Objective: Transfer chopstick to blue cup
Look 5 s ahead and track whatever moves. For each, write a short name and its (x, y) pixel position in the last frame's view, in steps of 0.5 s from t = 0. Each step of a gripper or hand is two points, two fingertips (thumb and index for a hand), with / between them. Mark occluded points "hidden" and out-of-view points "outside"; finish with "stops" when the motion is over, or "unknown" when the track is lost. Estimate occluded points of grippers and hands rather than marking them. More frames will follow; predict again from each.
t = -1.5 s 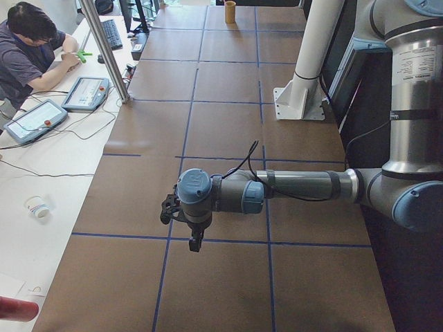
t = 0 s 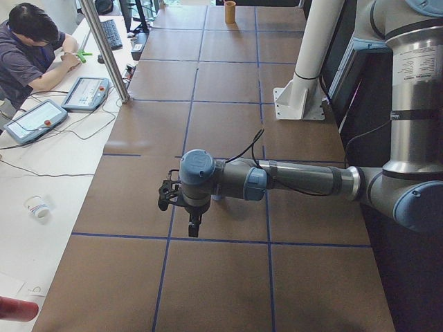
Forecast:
blue cup: (217, 189) (217, 189) (217, 189) (217, 189) (217, 189) (216, 180) (214, 150) (214, 117) (217, 99) (218, 97) (219, 96)
human hand on the left: (76, 55)/(82, 59) (80, 55)/(86, 60) (84, 56)/(89, 60) (88, 57)/(93, 61) (89, 57)/(93, 61) (88, 57)/(93, 61) (88, 57)/(92, 61) (87, 57)/(92, 61) (74, 53)/(78, 54) (50, 44)/(53, 41) (26, 36)/(28, 29)
human hand on the right: (70, 57)/(75, 57) (68, 60)/(72, 62) (65, 64)/(70, 66) (63, 68)/(67, 70) (63, 68)/(67, 71) (63, 68)/(67, 71) (64, 68)/(68, 71) stops
robot's left gripper: (196, 226)/(199, 201) (206, 200)/(205, 178) (216, 199)/(214, 179) (218, 201)/(217, 182) (219, 203)/(219, 185) (219, 196)/(219, 193) (220, 171)/(220, 170) (215, 120)/(214, 119) (223, 94)/(223, 94) stops

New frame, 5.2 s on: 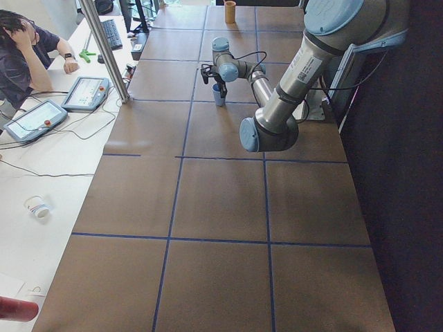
robot's left gripper: (223, 98)/(222, 93) (223, 95)/(219, 83) (222, 95)/(218, 82) (221, 95)/(217, 82) (221, 95)/(217, 82) (221, 96)/(217, 83) (222, 99)/(218, 86) stops
robot's right gripper: (219, 5)/(220, 0) (219, 5)/(219, 0) outside outside outside (227, 1)/outside (226, 2)/outside (224, 2)/outside (222, 0)/outside outside outside

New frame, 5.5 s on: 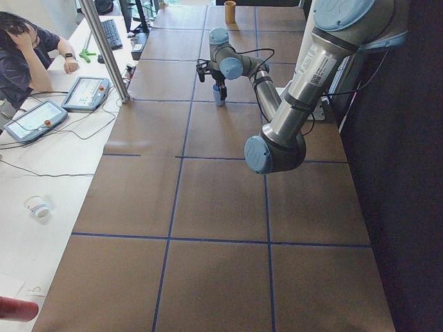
pink chopstick: hidden hidden hidden (201, 30) (209, 52) (213, 65) (216, 78) (215, 85) stops
human hand on the left: (15, 35)/(17, 26) (15, 36)/(18, 26) (17, 36)/(20, 27) (21, 36)/(24, 27) (29, 34)/(35, 24) stops
human hand on the right: (66, 71)/(70, 73) (64, 69)/(68, 72) (59, 64)/(63, 68) (55, 61)/(58, 65) (53, 61)/(56, 65) (53, 62)/(56, 66) stops
robot's left gripper: (223, 100)/(219, 87) (222, 106)/(218, 93) (214, 118)/(212, 105) (201, 138)/(202, 123) (197, 153)/(199, 138) (197, 156)/(199, 140) (197, 157)/(198, 141) (197, 157)/(198, 141) (195, 159)/(197, 142) (193, 180)/(196, 162) (187, 219)/(193, 197)
robot's right gripper: outside outside outside (193, 19)/(193, 18) (201, 39)/(201, 38) (209, 60)/(209, 59) (214, 68)/(214, 67) (214, 70)/(214, 64) (210, 57)/(210, 48) (204, 31)/(202, 23) (205, 11)/(201, 5)

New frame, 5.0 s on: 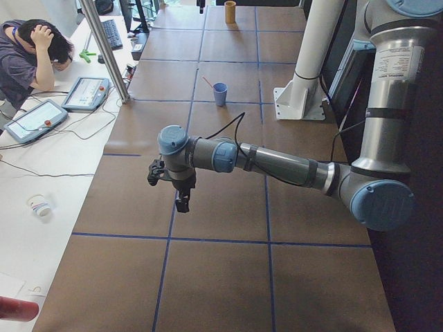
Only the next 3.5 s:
robot's left gripper: (187, 217)/(193, 195) (190, 230)/(196, 207) (196, 240)/(201, 215) (200, 247)/(203, 222) (201, 256)/(204, 229) (195, 252)/(199, 226) (190, 251)/(195, 224) (190, 251)/(194, 224)
robot's right gripper: (204, 12)/(201, 6) (216, 2)/outside (219, 5)/(217, 1) stops

